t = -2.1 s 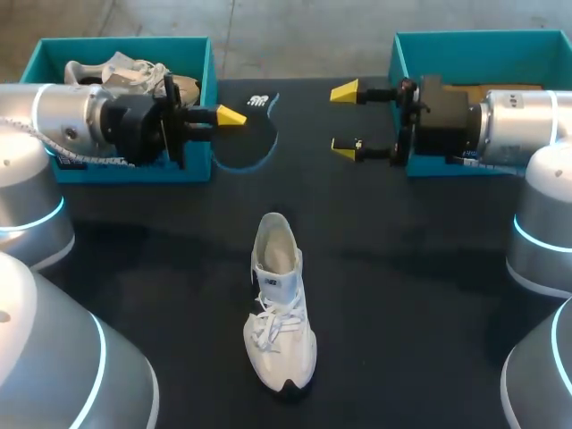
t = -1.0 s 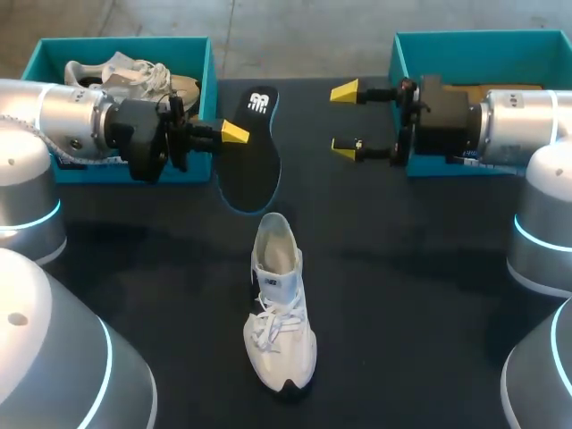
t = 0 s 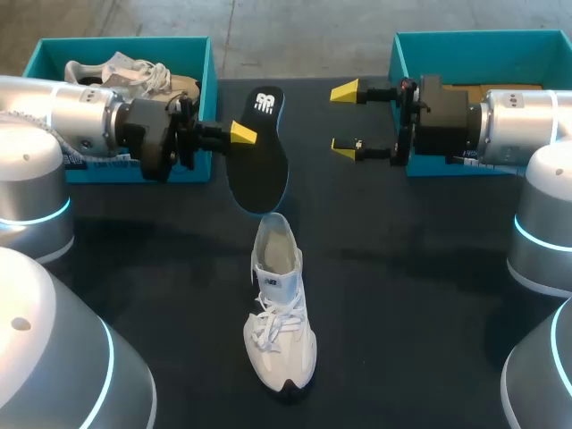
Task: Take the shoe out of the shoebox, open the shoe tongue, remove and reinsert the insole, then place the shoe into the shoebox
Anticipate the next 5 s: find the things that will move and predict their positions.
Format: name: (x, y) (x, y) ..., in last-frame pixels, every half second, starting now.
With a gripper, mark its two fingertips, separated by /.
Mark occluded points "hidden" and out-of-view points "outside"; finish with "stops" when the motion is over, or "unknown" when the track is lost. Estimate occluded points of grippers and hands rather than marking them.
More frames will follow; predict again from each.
black insole: (258, 153) (258, 153) (258, 153) (262, 155) (267, 157) stops
robot's left gripper: (255, 140)/(255, 142) (255, 140)/(255, 142) (255, 140)/(255, 142) (257, 140)/(257, 143) (264, 144)/(264, 146) stops
robot's right gripper: (331, 98)/(332, 141) (322, 103)/(327, 145) (304, 113)/(311, 155) (286, 128)/(293, 169) (279, 135)/(286, 170) (279, 141)/(285, 168) (274, 151)/(278, 168) (269, 156)/(273, 169) (266, 161)/(269, 171) (265, 163)/(267, 170) (266, 166)/(267, 170)

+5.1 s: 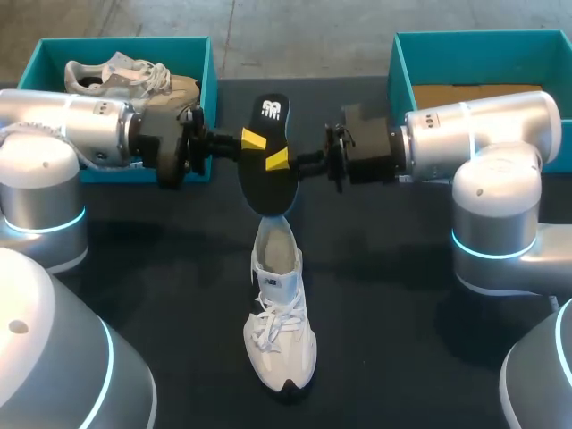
black insole: (269, 157) (269, 158) (269, 159) (271, 160) (277, 159) (282, 157) (284, 159) (282, 164) (283, 159) (291, 151) (291, 155)
robot's left gripper: (265, 145)/(265, 147) (265, 145)/(265, 147) (265, 145)/(265, 147) (265, 137)/(264, 159) (243, 135)/(237, 174) (218, 143)/(206, 184) (214, 137)/(200, 178) (218, 147)/(201, 190) (211, 161)/(190, 204) (219, 160)/(194, 203) (223, 161)/(197, 204)
robot's right gripper: (266, 167)/(267, 169) (266, 165)/(268, 171) (267, 167)/(268, 169) (269, 168)/(269, 169) (277, 170)/(277, 171) (283, 172)/(283, 172) (283, 172)/(284, 173) (282, 179)/(283, 180) (284, 179)/(284, 179) (290, 177)/(291, 177) (292, 181)/(292, 180)

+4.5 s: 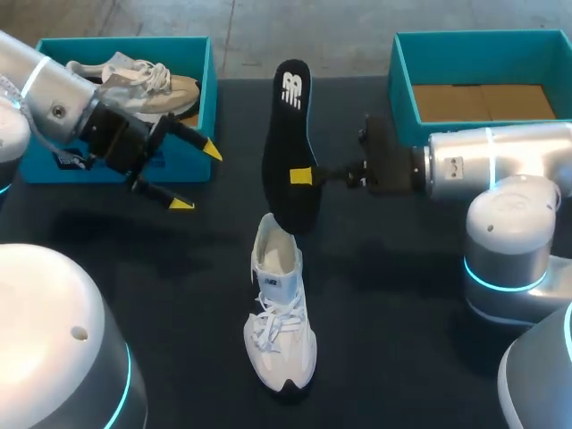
black insole: (291, 151) (291, 155) (291, 158) (285, 160) (276, 160) (268, 160) (265, 162) (262, 167) (261, 170) (260, 173) (262, 175)
robot's left gripper: (219, 160)/(194, 203) (223, 161)/(197, 204) (230, 173)/(205, 216) (230, 186)/(204, 227) (233, 194)/(207, 233) (238, 194)/(212, 233) (241, 203)/(214, 240) (247, 206)/(221, 243) stops
robot's right gripper: (290, 177)/(291, 177) (292, 181)/(292, 180) (293, 187)/(293, 186) (284, 188)/(285, 188) (276, 192)/(276, 191) (269, 192)/(269, 191) (266, 194)/(266, 194) (264, 199)/(265, 199) (263, 202)/(263, 201) (261, 206)/(261, 205) (263, 207)/(263, 206)

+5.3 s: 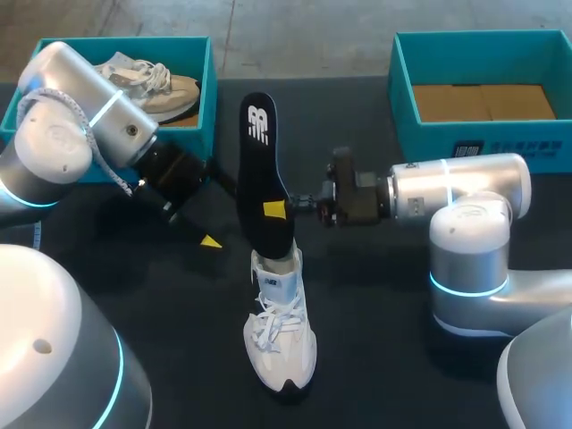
black insole: (264, 179) (265, 182) (265, 183) (266, 184) (267, 185) (268, 186) (270, 188) (271, 190) (273, 194) (273, 198) (274, 203)
robot's right gripper: (264, 209)/(265, 208) (266, 212)/(266, 211) (265, 213)/(266, 212) (266, 213)/(266, 212) (266, 215)/(266, 214) (268, 216)/(269, 215) (270, 217)/(270, 217) (271, 219)/(271, 218) (273, 222)/(273, 222) (274, 225)/(275, 224) (275, 230)/(276, 230)

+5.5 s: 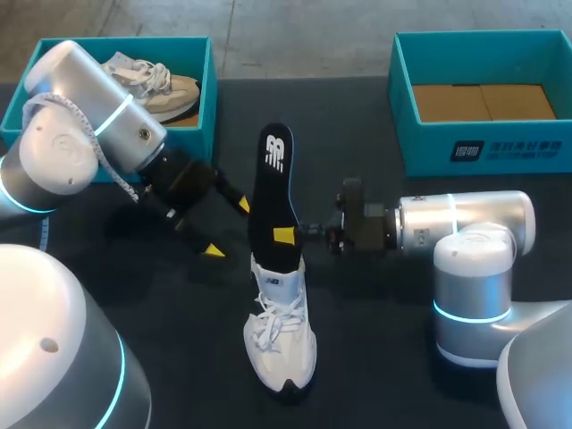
black insole: (274, 207) (275, 214) (275, 220) (275, 227) (274, 230) (273, 229) (271, 227) (271, 225) (271, 225) (271, 228) (273, 235)
robot's right gripper: (274, 235)/(275, 235) (274, 241)/(274, 241) (274, 249)/(274, 249) (273, 258)/(273, 257) (272, 262)/(272, 262) (270, 261)/(271, 259) (267, 256)/(269, 252) (261, 248)/(263, 242) (257, 237)/(258, 232) (257, 236)/(257, 235) (259, 246)/(260, 245)

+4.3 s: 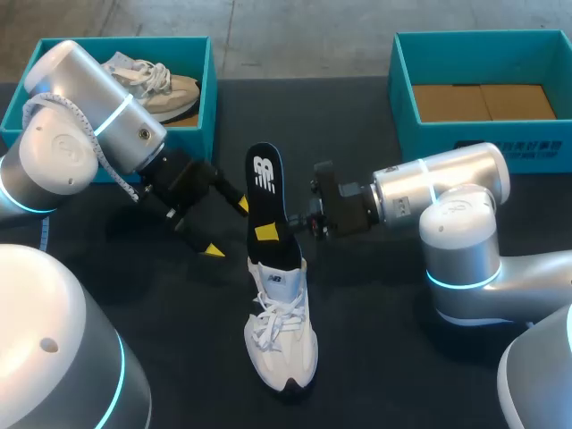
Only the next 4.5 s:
black insole: (271, 225) (272, 232) (274, 242) (275, 249) (276, 249) (276, 249) (276, 249) (276, 253) (276, 264) (276, 271)
robot's right gripper: (257, 235)/(257, 234) (258, 240)/(259, 240) (259, 252)/(260, 252) (261, 263)/(261, 262) (259, 257)/(260, 252) (253, 243)/(254, 240) (257, 241)/(258, 237) (260, 243)/(260, 242) (260, 259)/(260, 258) (259, 263)/(259, 262)

